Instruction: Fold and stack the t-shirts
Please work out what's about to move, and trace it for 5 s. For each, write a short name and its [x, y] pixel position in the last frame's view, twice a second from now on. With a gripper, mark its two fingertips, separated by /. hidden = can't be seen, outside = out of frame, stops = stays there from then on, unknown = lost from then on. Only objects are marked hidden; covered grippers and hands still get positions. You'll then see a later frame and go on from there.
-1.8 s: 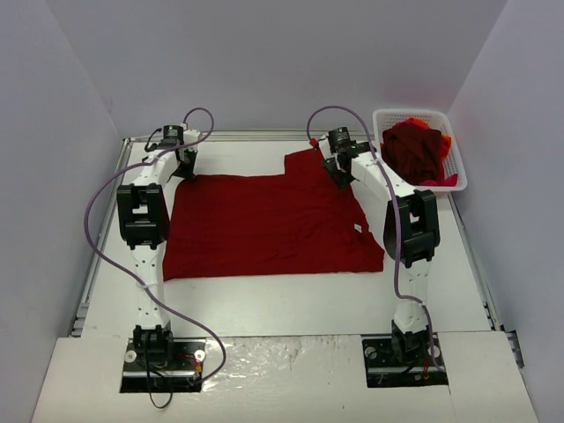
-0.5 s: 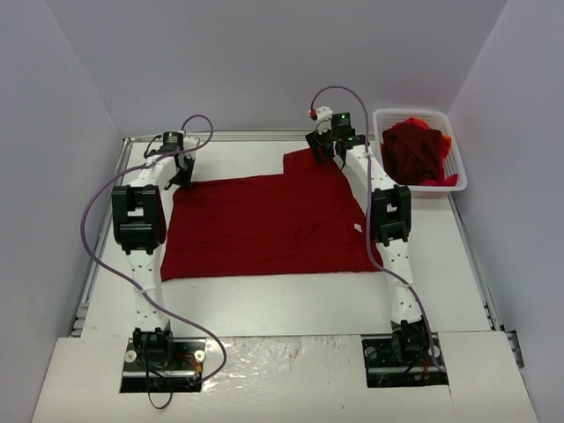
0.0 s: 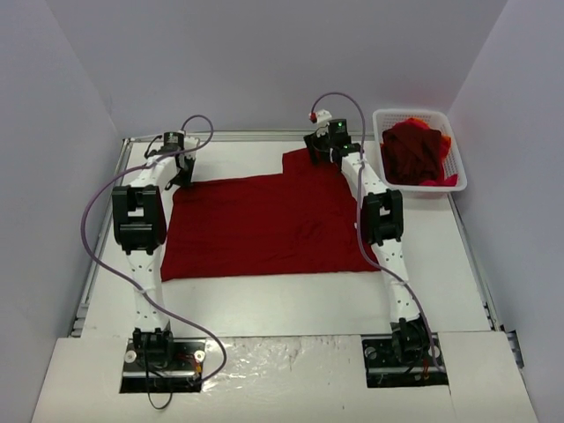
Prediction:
left gripper: [182, 186]/[188, 186] [182, 186]/[188, 186] [183, 187]/[189, 187] [185, 188]/[191, 188] [185, 188]/[191, 188] [185, 188]/[191, 188] [184, 188]/[190, 188] [182, 185]/[188, 185] [178, 180]/[183, 180] [171, 183]/[176, 183] [167, 191]/[173, 191]
right gripper: [314, 164]/[329, 160] [316, 160]/[330, 158] [317, 157]/[331, 157] [319, 159]/[330, 160] [324, 158]/[332, 159] [328, 158]/[332, 159] [329, 156]/[334, 157] [333, 149]/[337, 150] [335, 145]/[339, 146] [338, 148]/[342, 149] [340, 158]/[345, 159]

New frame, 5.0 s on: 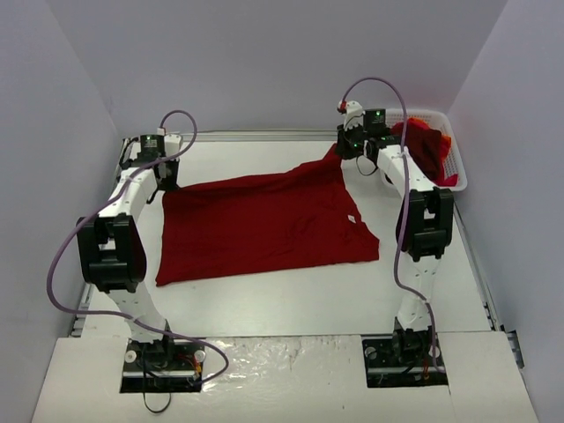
dark red t-shirt: [268, 222] [268, 226] [268, 231] [268, 234] stops
left gripper: [167, 190]/[173, 190] [167, 199]/[172, 199] [167, 207]/[172, 207] [167, 213]/[172, 213] [167, 217]/[172, 217] [167, 223]/[173, 223] [169, 229]/[175, 229] [171, 231]/[182, 233] [167, 216]/[180, 218] [159, 204]/[175, 208] [158, 208]/[174, 212]
right gripper: [340, 158]/[345, 159] [343, 165]/[347, 165] [344, 174]/[349, 175] [345, 184]/[350, 185] [345, 195]/[350, 196] [345, 204]/[349, 205] [345, 211]/[350, 211] [339, 220]/[352, 218] [338, 223]/[352, 220] [336, 213]/[350, 213] [324, 200]/[337, 199]

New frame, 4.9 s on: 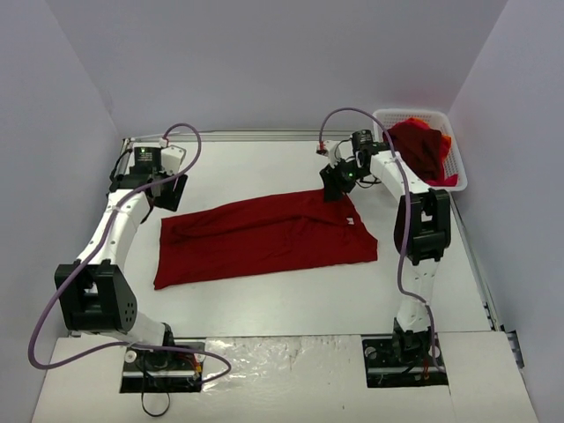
right gripper: [327, 200]/[340, 199] [316, 199]/[330, 198] [308, 201]/[321, 199] [309, 200]/[318, 199] [313, 204]/[320, 203] [313, 203]/[325, 201] [309, 204]/[322, 202] [310, 206]/[322, 203] [313, 203]/[322, 201] [315, 201]/[322, 199] [316, 205]/[321, 204]

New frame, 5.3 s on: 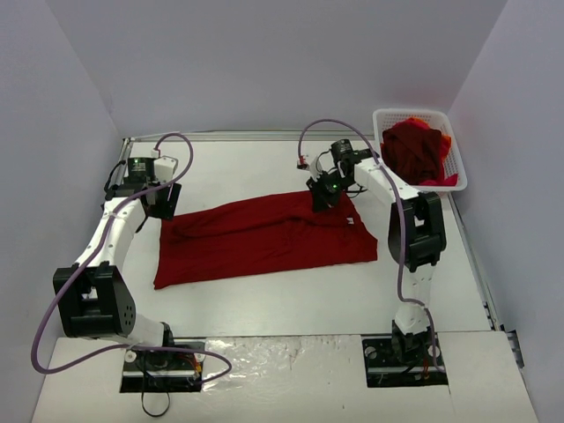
right gripper: [316, 211]/[321, 211] [311, 222]/[316, 221] [305, 236]/[312, 234] [309, 233]/[318, 230] [322, 220]/[332, 217] [335, 221]/[343, 218] [342, 231]/[348, 229] [337, 238]/[346, 236] [325, 227]/[337, 226] [320, 225]/[333, 224] [315, 226]/[329, 225]

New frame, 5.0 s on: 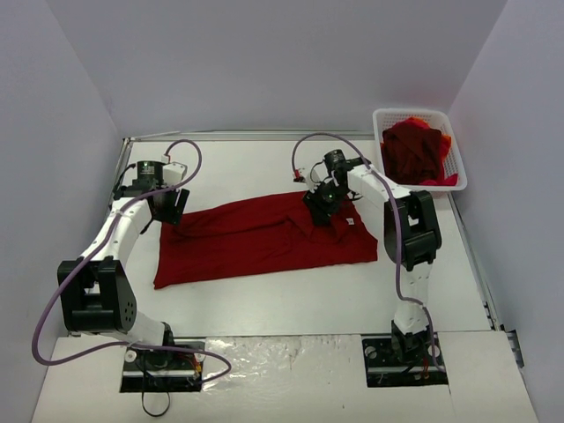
right gripper: [316, 226]/[330, 225] [317, 225]/[326, 225] [319, 224]/[324, 223] [318, 223]/[324, 222] [313, 223]/[318, 222] [307, 232]/[313, 231] [302, 241]/[309, 241] [300, 243]/[310, 246] [314, 237]/[325, 241] [330, 232]/[341, 237] [330, 233]/[340, 237]

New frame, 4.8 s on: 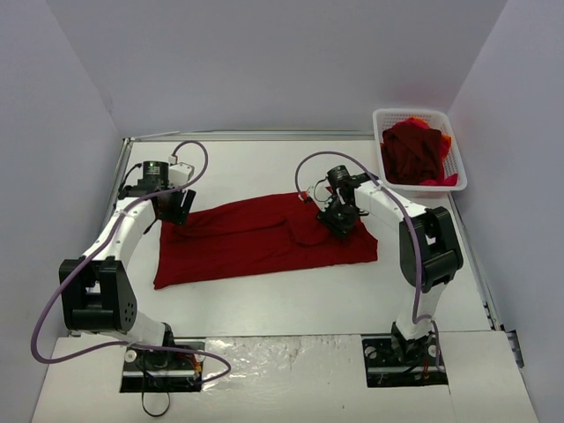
right gripper: [331, 234]/[342, 238] [328, 232]/[339, 237] [325, 234]/[336, 238] [328, 234]/[337, 238] [335, 233]/[341, 235] [341, 238]/[346, 240] [340, 232]/[347, 232] [339, 220]/[347, 218] [335, 215]/[342, 213] [338, 213]/[344, 211] [339, 212]/[345, 210]

